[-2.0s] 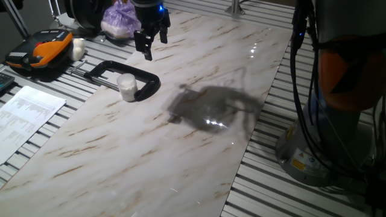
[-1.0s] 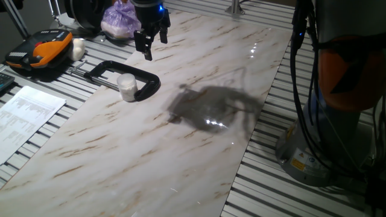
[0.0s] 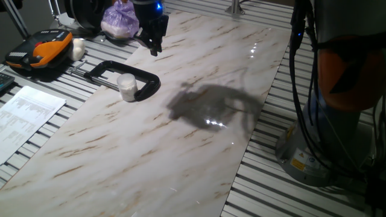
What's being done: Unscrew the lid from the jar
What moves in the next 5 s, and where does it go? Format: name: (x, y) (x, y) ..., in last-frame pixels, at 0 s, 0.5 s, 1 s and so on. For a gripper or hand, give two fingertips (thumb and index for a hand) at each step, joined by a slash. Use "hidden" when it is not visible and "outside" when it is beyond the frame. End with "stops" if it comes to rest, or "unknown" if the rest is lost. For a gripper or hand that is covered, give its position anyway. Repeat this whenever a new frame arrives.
gripper: (154, 54)/(159, 50) (155, 53)/(155, 53) (149, 52)/(149, 52) (141, 55)/(141, 55) (134, 59)/(134, 59) (131, 61)/(131, 61) (128, 60)/(128, 60) (126, 61)/(126, 61) stops

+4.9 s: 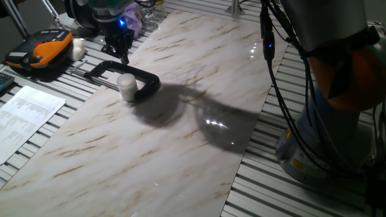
human hand: outside outside outside outside outside (32, 1)/(33, 4) (34, 2)/(36, 5) (39, 4)/(41, 7) stops
gripper: (125, 62)/(125, 62) (125, 62)/(125, 62) (125, 62)/(125, 62) (125, 62)/(125, 62) (123, 63)/(123, 63) (119, 66)/(119, 66) (118, 67)/(118, 67) (121, 71)/(121, 71) stops

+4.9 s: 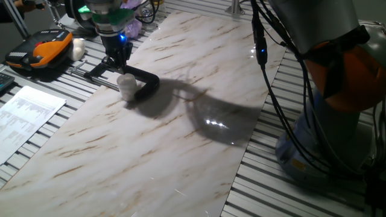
gripper: (123, 72)/(123, 72) (123, 71)/(123, 71) (124, 70)/(124, 70) (125, 70)/(125, 70) (127, 70)/(127, 70) (128, 70)/(128, 70) (128, 69)/(128, 69) (128, 70)/(128, 70) (128, 73)/(129, 72) stops

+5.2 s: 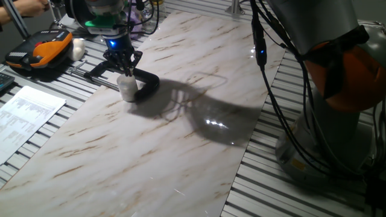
gripper: (128, 74)/(130, 74) (125, 73)/(133, 74) (119, 71)/(136, 74) (118, 72)/(136, 76) (113, 71)/(136, 75) (114, 75)/(136, 79) (113, 77)/(136, 80) stops

